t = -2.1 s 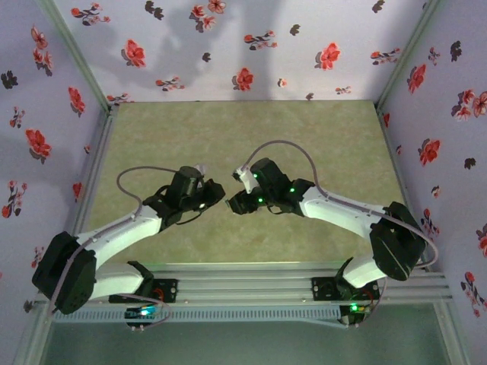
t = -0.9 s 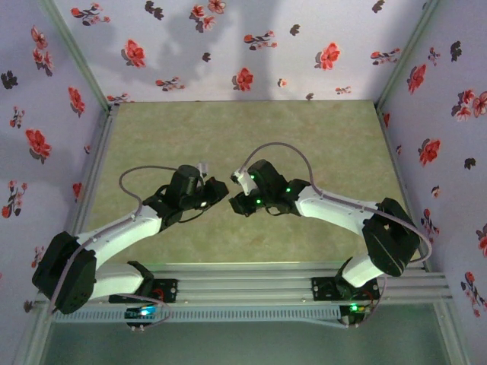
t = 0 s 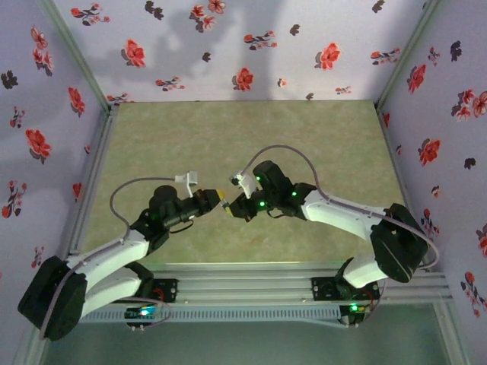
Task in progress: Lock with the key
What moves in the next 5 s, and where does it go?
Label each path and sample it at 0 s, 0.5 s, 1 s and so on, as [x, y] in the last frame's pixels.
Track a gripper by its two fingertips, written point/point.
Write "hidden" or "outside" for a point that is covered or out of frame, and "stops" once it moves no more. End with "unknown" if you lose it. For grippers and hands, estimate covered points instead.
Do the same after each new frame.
blue padlock: [225, 205] [222, 209] [220, 211] [219, 211] [218, 212] [221, 213] [222, 211] [223, 209] [224, 206] [225, 203] [226, 201]
small silver keys on a ring: [231, 214] [228, 220] [226, 221] [226, 222] [225, 223] [228, 224] [228, 221] [229, 219] [231, 215] [232, 212] [233, 210]
robot's right gripper: [228, 209]/[229, 209] [225, 214]/[225, 214] [224, 218]/[224, 217] [223, 218]/[223, 218] [223, 218]/[223, 218] [224, 220]/[224, 219] [225, 218]/[225, 218] [227, 213]/[227, 213] [229, 208]/[229, 208] [230, 205]/[230, 205] [231, 203]/[231, 203]

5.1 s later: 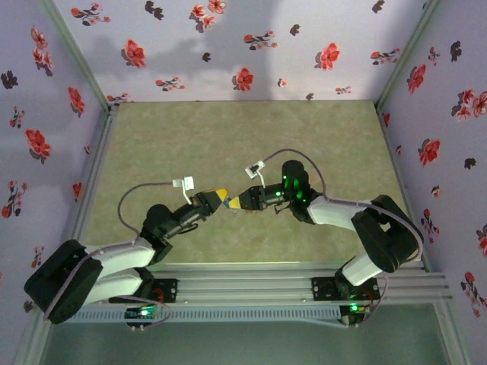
blue padlock: [226, 201] [228, 202] [220, 200] [220, 199] [223, 195] [227, 190] [228, 189] [229, 186] [230, 183] stops
small silver keys on a ring: [234, 210] [235, 213] [228, 208] [228, 207] [231, 202] [235, 196] [236, 195] [237, 192] [237, 189] stops
robot's left gripper: [227, 191]/[227, 191] [226, 191]/[226, 191] [218, 190]/[218, 190] [217, 189]/[217, 189] [219, 188]/[219, 188] [223, 182]/[223, 182] [225, 181]/[225, 181] [226, 178]/[226, 178] [227, 174]/[227, 174] [226, 172]/[226, 172] [224, 171]/[224, 171]
robot's right gripper: [231, 203]/[231, 203] [230, 195]/[231, 194] [231, 191]/[235, 188] [241, 180]/[252, 177] [252, 170]/[266, 173] [252, 172]/[265, 179] [249, 175]/[257, 180] [241, 177]/[246, 180] [235, 182]/[240, 184] stops

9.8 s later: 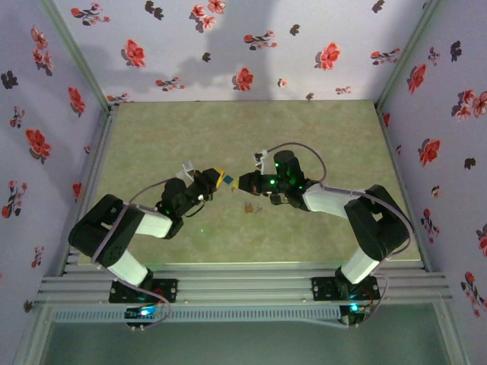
blue padlock: [227, 179] [225, 178] [224, 178] [221, 177] [216, 176] [212, 174] [212, 178] [214, 185] [216, 189] [218, 192] [224, 193]
small silver keys on a ring: [234, 186] [232, 186] [231, 186] [231, 186] [231, 188] [231, 189] [234, 185] [239, 180] [245, 179] [252, 177] [253, 176]
robot's left gripper: [222, 170]/[222, 170] [220, 170]/[220, 170] [218, 170]/[218, 170] [217, 169]/[217, 169] [214, 169]/[214, 169] [205, 165]/[205, 164] [207, 169]/[207, 168] [207, 175]/[208, 174] [207, 182]/[207, 181] [216, 185]/[216, 184] [225, 184]/[225, 184]
robot's right gripper: [235, 185]/[235, 185] [233, 184]/[233, 184] [232, 183]/[232, 183] [231, 183]/[231, 183] [231, 183]/[231, 183] [232, 188]/[232, 188] [234, 186]/[234, 186] [243, 181]/[243, 181] [255, 176]/[255, 176] stops

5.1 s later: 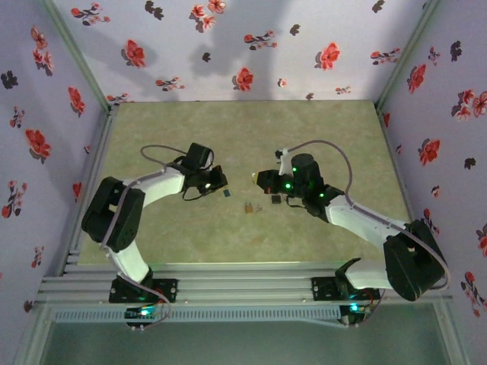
small silver keys on a ring: [253, 176] [252, 178] [252, 179] [252, 179] [251, 179] [251, 180] [250, 180] [249, 181] [248, 181] [247, 182] [245, 184]
robot's left gripper: [226, 184]/[226, 184] [229, 187]/[229, 186] [229, 189]/[229, 189] [229, 191]/[229, 191] [229, 193]/[229, 192] [227, 193]/[230, 192] [225, 193]/[229, 191] [220, 190]/[227, 188] [202, 167]/[222, 163] [164, 164]/[194, 160] [144, 180]/[175, 176]
robot's right gripper: [256, 176]/[256, 176] [255, 178]/[255, 178] [255, 179]/[255, 179] [255, 179]/[255, 179] [254, 180]/[254, 180] [253, 181]/[253, 181] [253, 181]/[253, 181] [252, 181]/[252, 181] [251, 181]/[251, 181] [250, 184]/[250, 184] [248, 185]/[248, 185]

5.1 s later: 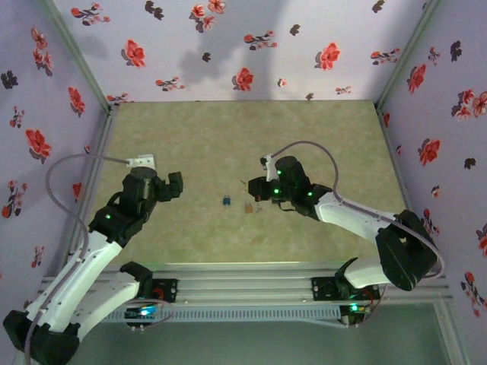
small silver keys on a ring: [244, 184] [240, 188] [238, 190] [236, 194] [233, 197] [232, 198] [232, 199] [232, 200] [233, 201] [233, 202] hidden
robot's right gripper: [248, 186]/[248, 186] [243, 190]/[243, 190] [242, 192]/[242, 192] [239, 196]/[239, 196] [236, 199]/[236, 199] [234, 199]/[234, 199] [234, 200]/[234, 200] [235, 200]/[235, 200] [235, 201]/[235, 201] [234, 201]/[237, 201] [232, 201]/[239, 200]

